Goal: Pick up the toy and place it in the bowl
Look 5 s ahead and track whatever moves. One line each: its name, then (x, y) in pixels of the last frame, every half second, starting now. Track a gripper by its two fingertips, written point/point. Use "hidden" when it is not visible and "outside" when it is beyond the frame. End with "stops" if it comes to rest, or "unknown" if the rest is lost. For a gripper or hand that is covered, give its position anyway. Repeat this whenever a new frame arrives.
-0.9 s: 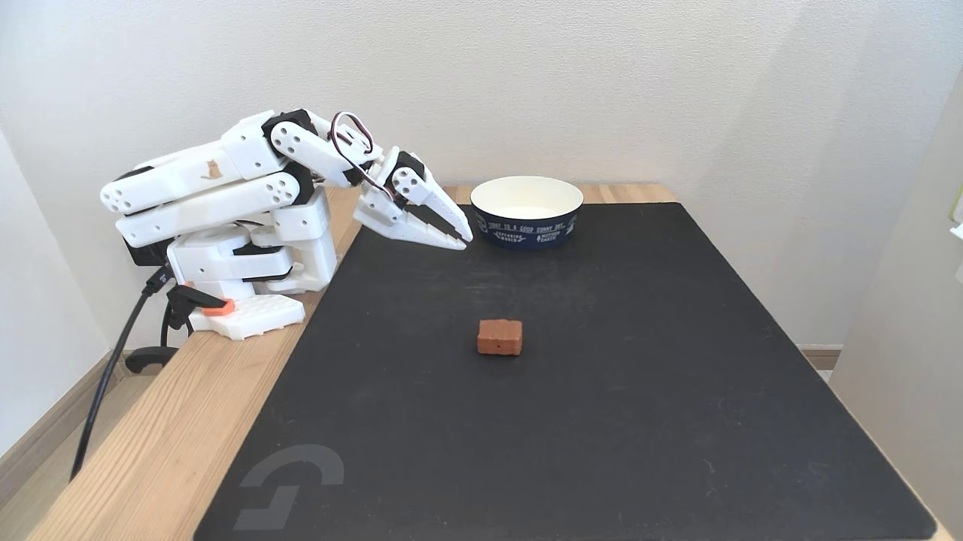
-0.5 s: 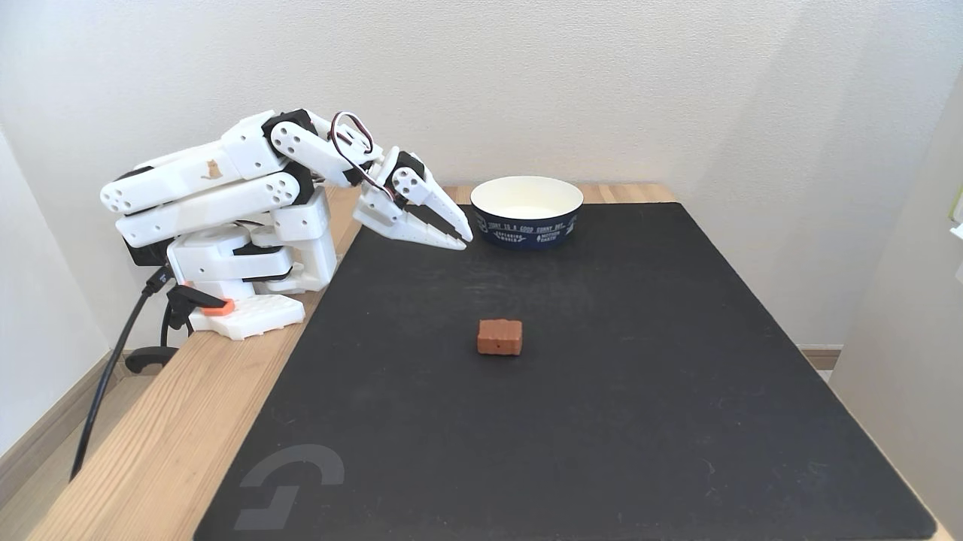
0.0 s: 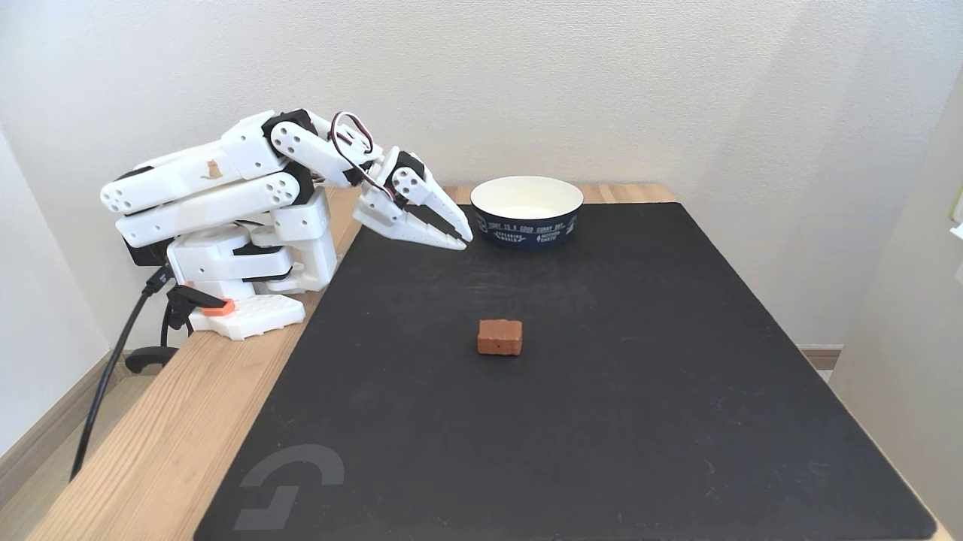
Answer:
white robot gripper: (463, 246)/(469, 239) (463, 246)/(469, 239) (463, 246)/(475, 234) (457, 256)/(496, 211) (446, 275)/(515, 247) (440, 314)/(518, 294) (456, 338)/(535, 315) (457, 338)/(541, 327) (462, 351)/(545, 347) (468, 349)/(547, 347) (478, 340)/(540, 339)

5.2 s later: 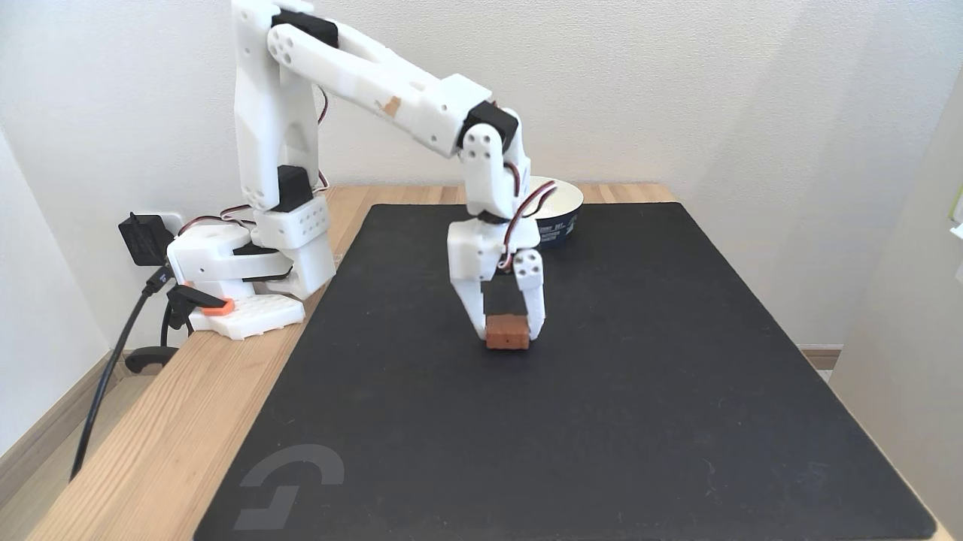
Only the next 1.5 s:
brown toy block: (507, 332) (520, 291) (532, 250) (545, 209)
white robot gripper: (483, 337)/(534, 337) (483, 298)/(520, 296) (483, 259)/(505, 254) (483, 221)/(491, 213)

